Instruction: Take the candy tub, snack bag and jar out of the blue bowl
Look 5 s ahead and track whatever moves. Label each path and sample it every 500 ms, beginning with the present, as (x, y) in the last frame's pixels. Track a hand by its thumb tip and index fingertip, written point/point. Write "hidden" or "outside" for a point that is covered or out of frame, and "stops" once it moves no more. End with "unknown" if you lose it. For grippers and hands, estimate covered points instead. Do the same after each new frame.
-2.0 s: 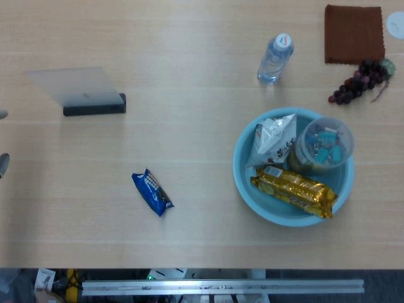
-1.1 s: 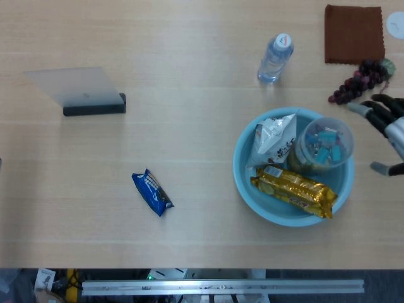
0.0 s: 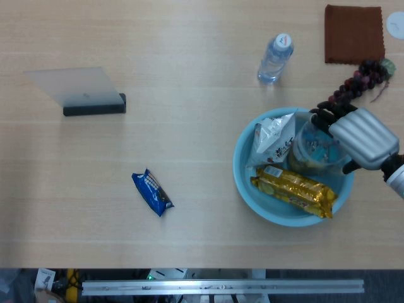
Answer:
clear plastic candy tub: (321, 147) (321, 145) (347, 129) (378, 115) (363, 112) (353, 115) (356, 118) (358, 120) stops
right robot hand: (330, 170)/(297, 115) (323, 166)/(299, 121) (350, 151)/(329, 102) (378, 138)/(364, 88) (362, 133)/(348, 87) (351, 136)/(334, 80) (351, 138)/(333, 81) (344, 136)/(324, 78) (318, 144)/(286, 87) (290, 160)/(247, 103) (286, 161)/(254, 124)

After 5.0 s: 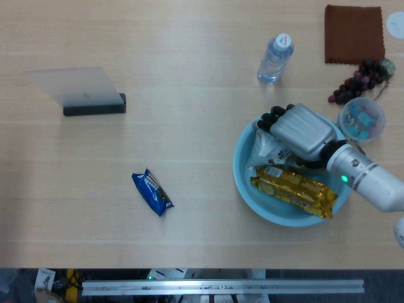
pale blue snack bag: (273, 143) (271, 143) (257, 119) (248, 91) (234, 72) (219, 62) stops
glass jar with black lid: (309, 157) (309, 157) (303, 155) (302, 155) (302, 155) (302, 155) (302, 155) (302, 155) (302, 155) (299, 154) (290, 148)
right robot hand: (286, 161)/(254, 124) (278, 157)/(259, 134) (267, 130)/(253, 102) (259, 102)/(246, 72) (247, 89)/(230, 48) (259, 109)/(226, 53) (297, 148)/(256, 100) (314, 166)/(275, 126) (312, 170)/(282, 136) (308, 168)/(283, 139) (299, 163)/(276, 131)

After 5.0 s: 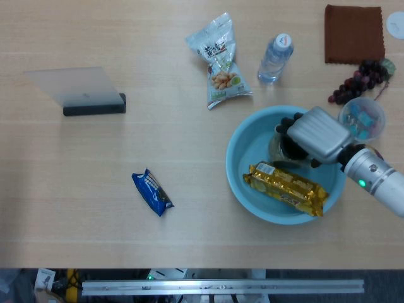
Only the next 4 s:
glass jar with black lid: (290, 148) (295, 109) (324, 85) (314, 95) (302, 105) (304, 108) stops
blue plastic bowl: (286, 165) (286, 165) (286, 165) (284, 168) (279, 179) stops
gold biscuit packet: (287, 188) (287, 188) (287, 188) (285, 191) (282, 201) stops
right robot hand: (299, 163)/(276, 131) (308, 126)/(288, 92) (335, 102)/(321, 62) (322, 111)/(309, 74) (311, 122)/(295, 88) (311, 121)/(291, 86) (320, 111)/(295, 68) (333, 102)/(310, 56) outside

